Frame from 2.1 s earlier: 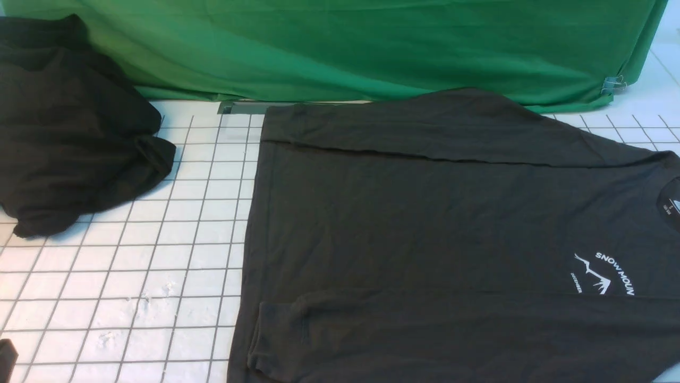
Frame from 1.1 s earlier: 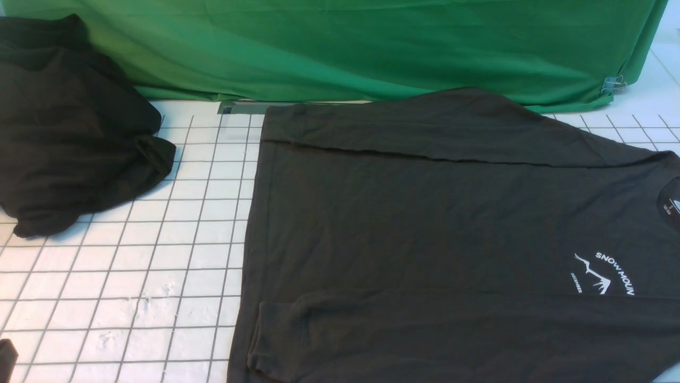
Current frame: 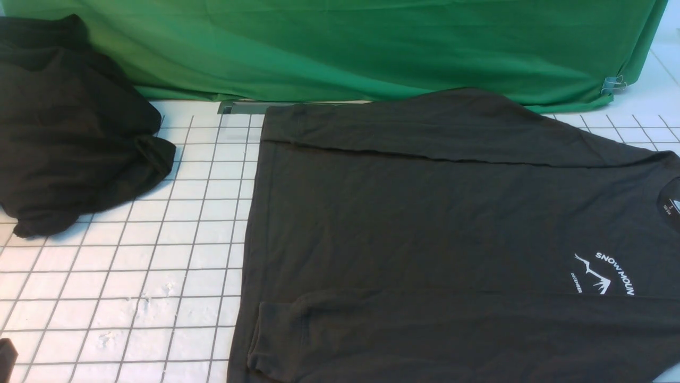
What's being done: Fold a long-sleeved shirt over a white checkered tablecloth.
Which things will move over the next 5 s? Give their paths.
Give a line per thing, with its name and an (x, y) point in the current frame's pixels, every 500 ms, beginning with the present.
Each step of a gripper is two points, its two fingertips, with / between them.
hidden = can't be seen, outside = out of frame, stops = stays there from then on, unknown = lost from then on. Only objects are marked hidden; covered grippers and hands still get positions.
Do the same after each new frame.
robot's left gripper: (3, 350)/(4, 350) (18, 327)/(18, 327) (9, 316)/(9, 316) (55, 280)/(55, 280) (218, 326)/(231, 325) (258, 292)/(291, 294) (261, 311)/(285, 313) (274, 321)/(276, 321) (295, 183)/(297, 183) (285, 150)/(287, 150) (253, 114)/(277, 103)

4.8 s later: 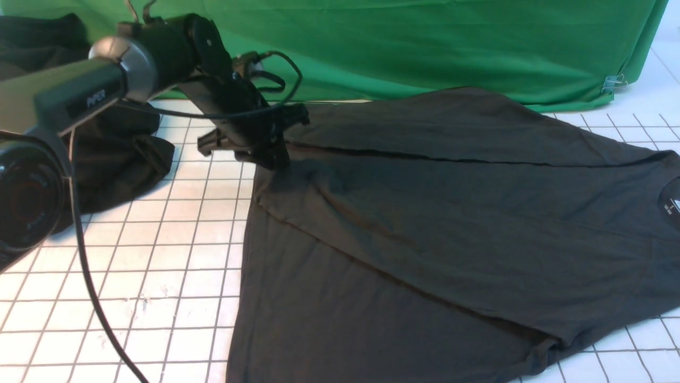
robot's left gripper: (276, 164)/(285, 161) (253, 123)/(278, 110) (269, 131)/(284, 118) (257, 124)/(271, 112) (277, 141)/(290, 130) (278, 148)/(300, 125) (284, 145)/(298, 124) (289, 130)/(290, 129) (309, 59)/(310, 58) (306, 195)/(307, 194) (288, 248)/(296, 244)

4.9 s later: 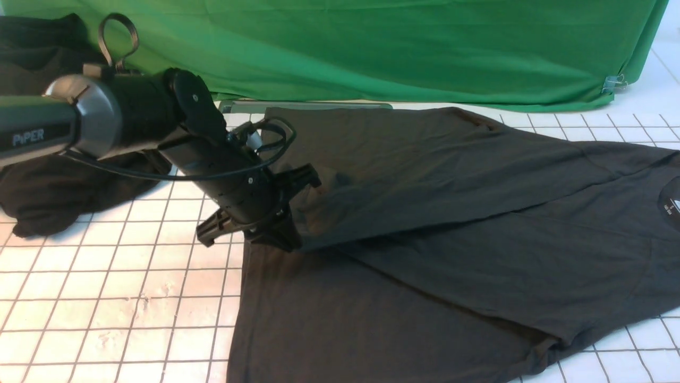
dark long-sleeved shirt: (446, 246) (446, 246) (446, 246) (446, 246) (446, 246) (448, 242) (448, 242) (448, 242) (449, 258) (451, 278) (453, 281)
robot's left gripper: (291, 244)/(295, 242) (215, 259)/(261, 251) outside outside outside (234, 355)/(236, 355) (236, 349)/(238, 349) (241, 349)/(243, 349) (246, 344)/(247, 344) (233, 345)/(234, 345) (214, 364)/(216, 364)
robot's right gripper: outside outside outside outside outside outside/(649, 369) (545, 381)/(565, 329) (535, 368)/(556, 319) (556, 347)/(558, 342) (593, 366)/(595, 364) outside

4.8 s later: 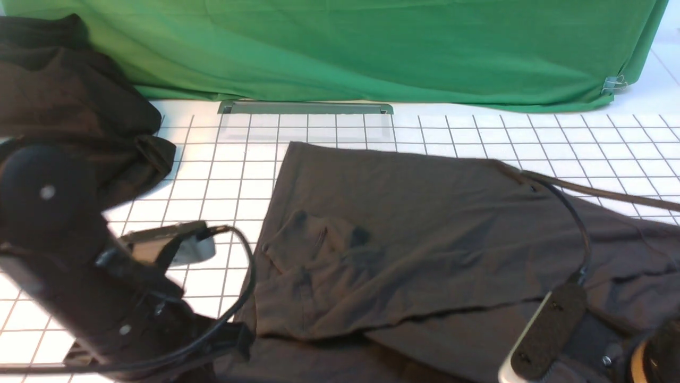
dark long-sleeved shirt: (452, 289) (455, 269) (459, 248) (463, 228) stops
robot's left gripper: outside (234, 223)/(236, 222) (284, 130)/(286, 129) (284, 141)/(285, 140) (281, 141)/(288, 137) (268, 120)/(298, 103) (269, 80)/(298, 65) (273, 79)/(298, 66) stops
robot's right gripper: outside (623, 350)/(625, 348) (595, 222)/(597, 221) (542, 177)/(544, 176) (526, 166)/(530, 164) (567, 120)/(605, 102) outside outside outside outside outside

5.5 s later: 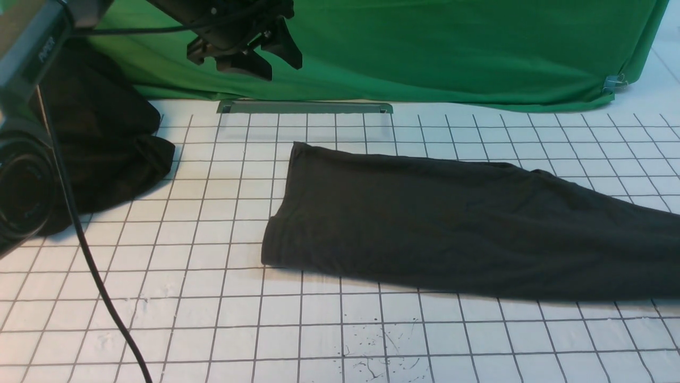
dark long-sleeved shirt: (472, 229) (472, 230) (472, 230) (471, 230) (471, 231) (446, 260) (439, 263) (442, 263) (451, 263) (460, 263) (461, 266)
robot's left gripper: (272, 72)/(297, 61) (256, 55)/(282, 43) (237, 207)/(271, 197) (248, 227)/(290, 216) (276, 259)/(277, 258) (233, 322)/(236, 322) (210, 308)/(249, 304) (226, 191)/(270, 186) (232, 88)/(264, 85) (241, 87)/(256, 86) (245, 87)/(259, 86)
robot's right gripper: outside outside outside outside outside outside outside outside outside (615, 117)/(617, 117) (359, 237)/(362, 236)

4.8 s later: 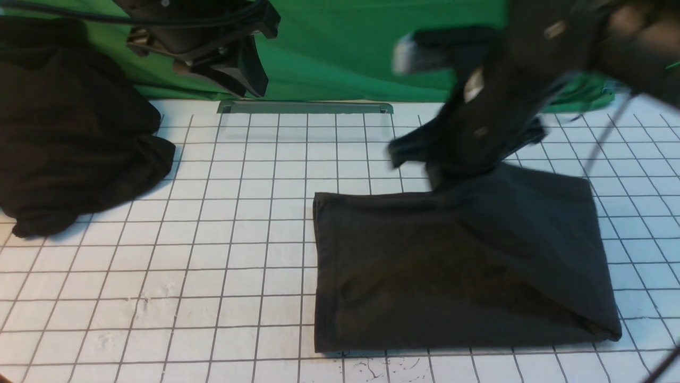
robot's left gripper: (245, 87)/(260, 86) (244, 87)/(259, 86) (233, 137)/(250, 135) (217, 250)/(239, 247) (222, 240)/(244, 236) (228, 233)/(247, 230) (239, 222)/(242, 221) (246, 195)/(248, 194) (241, 187)/(243, 186) (212, 165)/(215, 165) (62, 191)/(66, 191)
robot's right gripper: (429, 184)/(431, 184) (323, 272)/(365, 259) (460, 172)/(507, 154) (666, 255)/(670, 253) outside outside outside outside outside outside outside

